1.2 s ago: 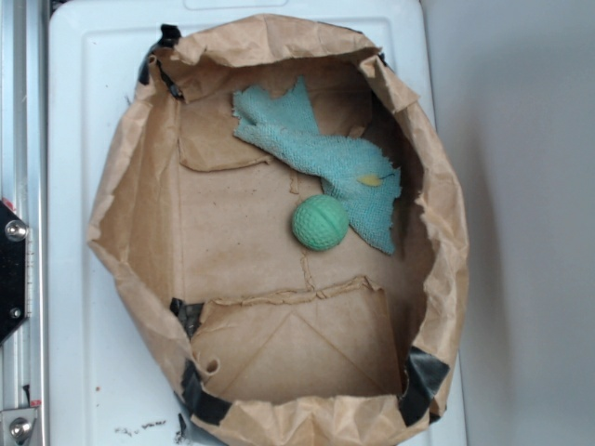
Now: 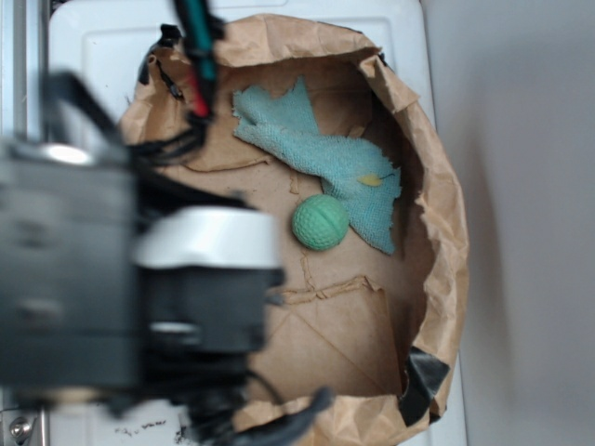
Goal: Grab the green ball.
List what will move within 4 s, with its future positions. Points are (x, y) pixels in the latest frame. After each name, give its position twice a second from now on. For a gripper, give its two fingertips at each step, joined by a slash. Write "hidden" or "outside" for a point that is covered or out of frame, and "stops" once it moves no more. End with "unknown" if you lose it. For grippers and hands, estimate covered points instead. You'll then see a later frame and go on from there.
robot's right gripper: (200, 225)/(235, 346) (303, 219)/(365, 303) (327, 200)/(394, 267) (343, 182)/(409, 239) (351, 177)/(413, 231) (332, 183)/(378, 228) (351, 199)/(386, 233) (334, 237)/(366, 277) (313, 256)/(346, 307)

